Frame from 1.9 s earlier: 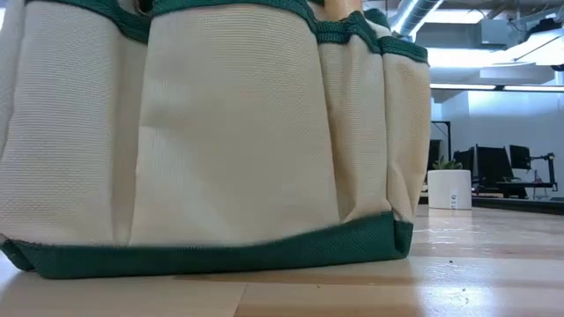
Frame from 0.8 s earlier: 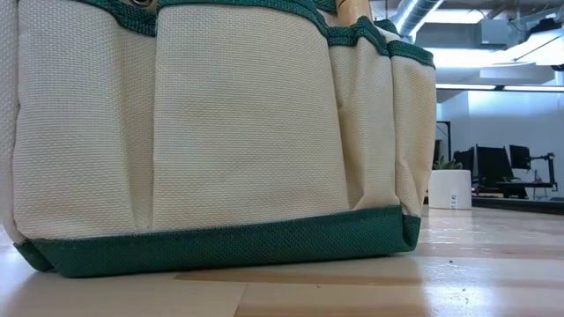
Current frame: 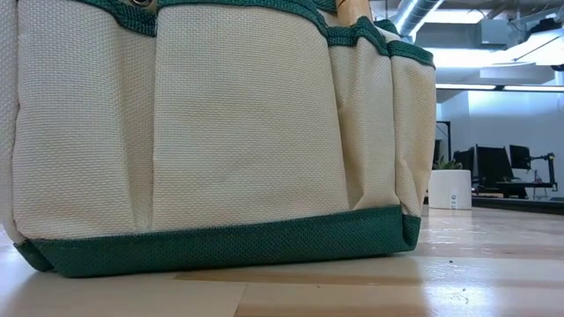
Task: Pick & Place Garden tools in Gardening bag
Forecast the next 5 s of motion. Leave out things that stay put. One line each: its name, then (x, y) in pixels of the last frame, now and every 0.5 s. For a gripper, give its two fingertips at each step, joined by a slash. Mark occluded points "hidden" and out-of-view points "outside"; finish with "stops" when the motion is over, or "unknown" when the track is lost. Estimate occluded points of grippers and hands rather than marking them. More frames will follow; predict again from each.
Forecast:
beige canvas gardening bag with green trim: (211, 123) (208, 123) (204, 123) (203, 123) (203, 123) (202, 123) (198, 121) (196, 121) (197, 120) (206, 122) (214, 124)

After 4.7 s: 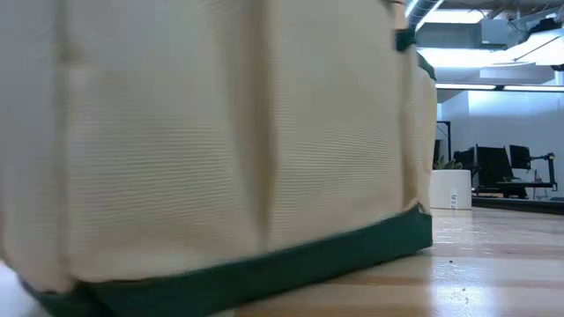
beige canvas gardening bag with green trim: (211, 123) (216, 124) stops
robot's right gripper: outside outside outside outside outside outside outside outside outside outside (457, 15)/(457, 15)

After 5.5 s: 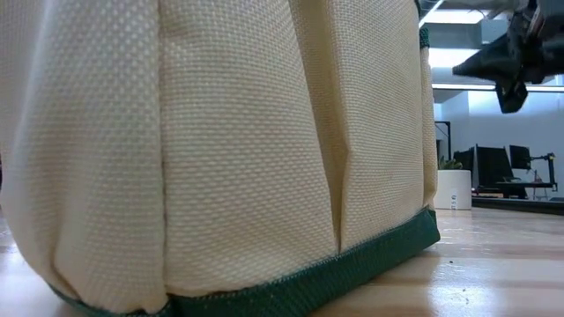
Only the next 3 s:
robot's right gripper: (452, 67)/(452, 67) (456, 102)/(456, 102) stops

